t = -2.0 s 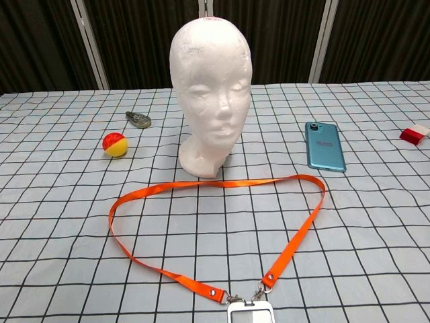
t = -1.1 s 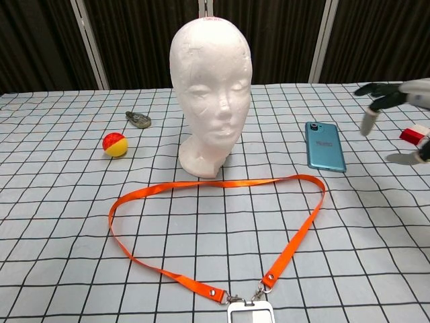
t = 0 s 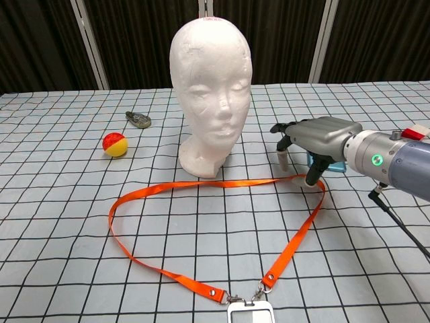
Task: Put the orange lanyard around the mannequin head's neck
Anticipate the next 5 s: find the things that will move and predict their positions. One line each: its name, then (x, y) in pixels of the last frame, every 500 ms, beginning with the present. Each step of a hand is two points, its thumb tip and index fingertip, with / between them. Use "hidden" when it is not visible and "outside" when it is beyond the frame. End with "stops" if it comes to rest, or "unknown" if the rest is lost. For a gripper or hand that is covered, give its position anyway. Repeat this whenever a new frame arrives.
orange lanyard with badge holder: (223, 245) (224, 245) (226, 244) (228, 243) (230, 242) (231, 242) (231, 243) (231, 241) (227, 224) (217, 171) (211, 124)
left robot hand: outside outside outside (97, 169)/(115, 145) (135, 185)/(149, 168) (139, 193)/(152, 180) (145, 200)/(156, 191) (144, 191)/(149, 189) (131, 158)/(137, 155) (101, 88)/(107, 84) (103, 43)/(108, 37)
right robot hand: (292, 180)/(284, 170) (300, 180)/(299, 176) (302, 173)/(300, 170) (306, 166)/(306, 164) (311, 162)/(312, 160) (316, 163)/(316, 161) (315, 165)/(315, 162) (316, 159)/(315, 156) (313, 132)/(312, 129) (307, 62)/(306, 59) (294, 16)/(294, 12)

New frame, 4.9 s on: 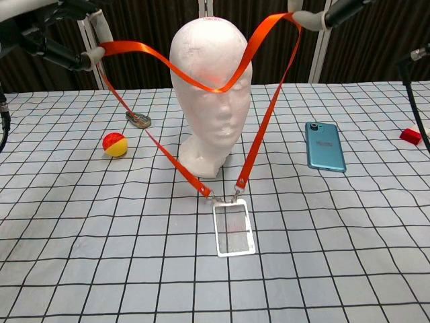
orange lanyard with badge holder: (212, 131) (208, 96) (210, 85) (219, 97) (229, 153) (229, 153) (229, 153) (229, 153) (229, 153) (229, 154) (229, 160)
left robot hand: (103, 50)/(108, 46) (105, 11)/(110, 4) (119, 6)/(123, 0) (128, 59)/(124, 13) (128, 65)/(126, 13) (45, 73)/(52, 3) outside outside outside outside outside
right robot hand: (294, 16)/(294, 12) outside outside (298, 0)/(296, 0) (306, 20)/(301, 0) (388, 2)/(363, 0) (364, 98)/(322, 87) (289, 146)/(252, 146) (281, 169)/(245, 172) (283, 180)/(247, 187) (282, 194)/(248, 207)

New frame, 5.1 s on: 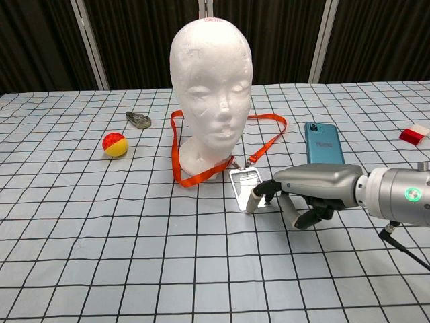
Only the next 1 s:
orange lanyard with badge holder: (228, 161) (226, 180) (225, 203)
right robot hand: (282, 196)/(249, 211) (282, 227)/(246, 248) (288, 254)/(249, 285)

